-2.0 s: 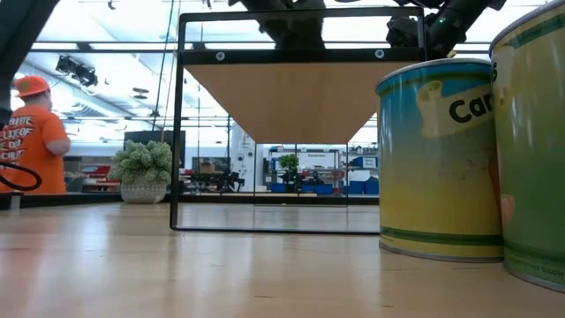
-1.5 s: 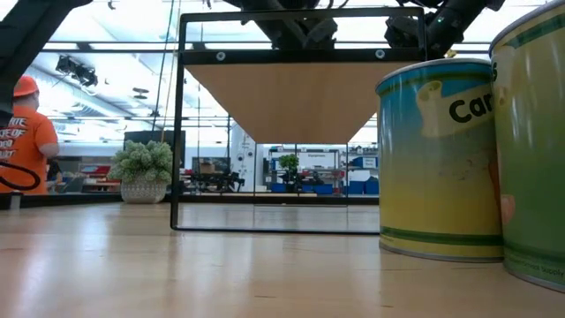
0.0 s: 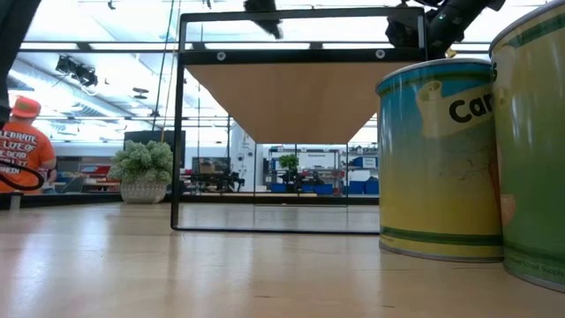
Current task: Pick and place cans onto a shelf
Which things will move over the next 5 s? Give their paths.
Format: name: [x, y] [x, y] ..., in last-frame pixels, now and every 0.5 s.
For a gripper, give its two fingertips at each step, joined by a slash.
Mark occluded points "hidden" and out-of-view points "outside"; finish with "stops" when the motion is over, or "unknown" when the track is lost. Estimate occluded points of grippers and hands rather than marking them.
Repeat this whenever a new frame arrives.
short teal can: hidden hidden hidden hidden hidden hidden [55, 142] [141, 110] hidden hidden hidden
robot's left gripper: [278, 41]/[278, 28] [173, 50]/[165, 31] [5, 125]/outside outside outside outside [25, 192]/outside [156, 122]/[154, 104] [245, 87]/[253, 75] [282, 109]/[289, 98] [292, 111]/[300, 105]
robot's right gripper: [383, 88]/[389, 97] [382, 77]/[387, 87] [380, 75]/[385, 86] [380, 75]/[385, 86] [380, 76]/[386, 86] [380, 76]/[386, 86] [380, 76]/[386, 87] [386, 83]/[391, 94] [387, 89]/[392, 98] [387, 91]/[392, 99] [382, 87]/[387, 95]

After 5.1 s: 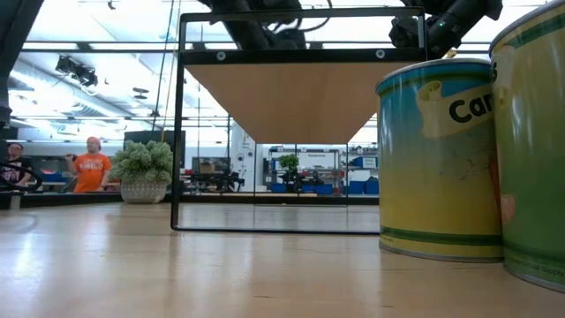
robot's left gripper: [291, 116]/[299, 112] [289, 117]/[299, 112] [285, 113]/[295, 105] [278, 122]/[290, 114] [281, 117]/[286, 118] [266, 103]/[270, 106] [279, 102]/[287, 106] [261, 89]/[266, 88] [258, 76]/[262, 71] [253, 78]/[255, 75] [250, 80]/[252, 78]
robot's right gripper: [382, 87]/[387, 95] [382, 87]/[388, 95] [382, 87]/[387, 95] [381, 86]/[386, 94] [381, 84]/[385, 93] [381, 85]/[385, 93] [380, 84]/[385, 93] [393, 69]/[395, 83] [463, 18]/[447, 46] outside/[544, 93] outside/[536, 123]

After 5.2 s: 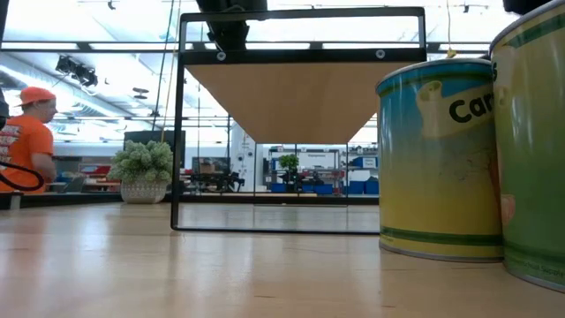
short white can: hidden hidden hidden hidden hidden [363, 40] [347, 48] [345, 52] [344, 57] hidden hidden
robot's right gripper: outside/[536, 141] outside/[499, 160] outside/[473, 147] [489, 111]/[446, 123] [413, 59]/[398, 72] [365, 38]/[359, 55] [337, 52]/[336, 69] [329, 49]/[327, 62] [318, 37]/[315, 42] [353, 47]/[340, 46] [345, 55]/[337, 51]

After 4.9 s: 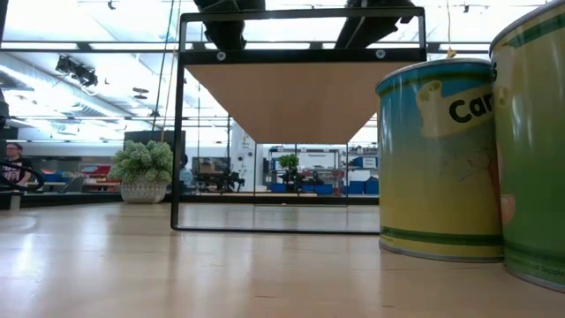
robot's left gripper: [250, 81]/[249, 76] [248, 81]/[246, 77] [253, 79]/[252, 73] [255, 78]/[254, 70] [255, 78]/[255, 70] [243, 83]/[239, 75] [243, 83]/[239, 75] [243, 83]/[239, 75] [239, 85]/[235, 76] stops
robot's right gripper: [346, 56]/[338, 51] [353, 28]/[343, 32] [384, 68]/[374, 80] [342, 67]/[336, 79] [333, 72]/[328, 82] [438, 26]/[407, 62] outside/[540, 62] outside outside outside outside

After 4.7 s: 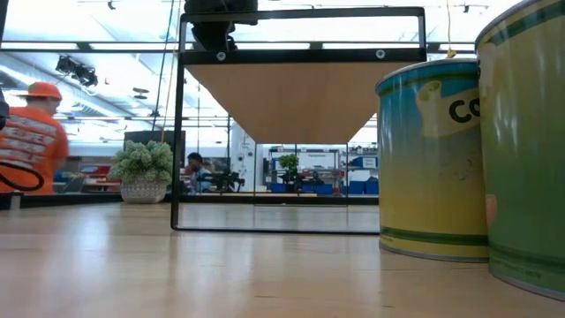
pale yellow can with green stripe: hidden hidden hidden hidden [384, 52] [364, 63] [355, 72] [354, 75] [354, 75] hidden [354, 75]
robot's left gripper: [236, 86]/[232, 77] [235, 86]/[232, 77] [241, 84]/[235, 76] [249, 82]/[245, 73] [253, 81]/[251, 71] stops
robot's right gripper: outside outside outside/[510, 128] [460, 68]/[430, 91] [391, 62]/[377, 79] [355, 80]/[346, 95] [346, 78]/[339, 95] [339, 70]/[333, 87] [334, 63]/[329, 80] [329, 56]/[324, 72] [324, 42]/[320, 60]

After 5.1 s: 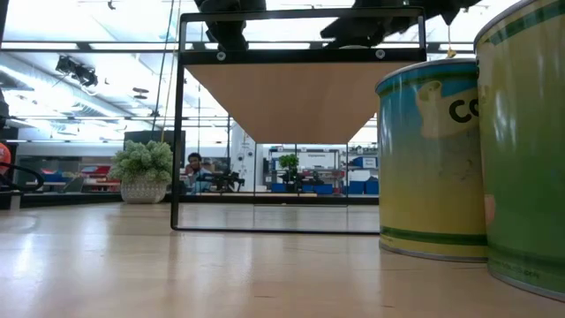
robot's left gripper: [253, 81]/[251, 71] [253, 81]/[251, 71] [258, 78]/[257, 70] [257, 79]/[258, 70] [266, 68]/[259, 52] [265, 67]/[258, 52] [269, 73]/[262, 57] [263, 62]/[253, 47] [278, 67]/[275, 53] [277, 60]/[272, 41] [283, 57]/[276, 49]
robot's right gripper: [322, 33]/[319, 52] [344, 6]/[339, 27] [387, 59]/[381, 71] [372, 78]/[371, 90] [358, 84]/[362, 93] [358, 77]/[361, 88] [358, 79]/[363, 91] [359, 77]/[363, 90] stops

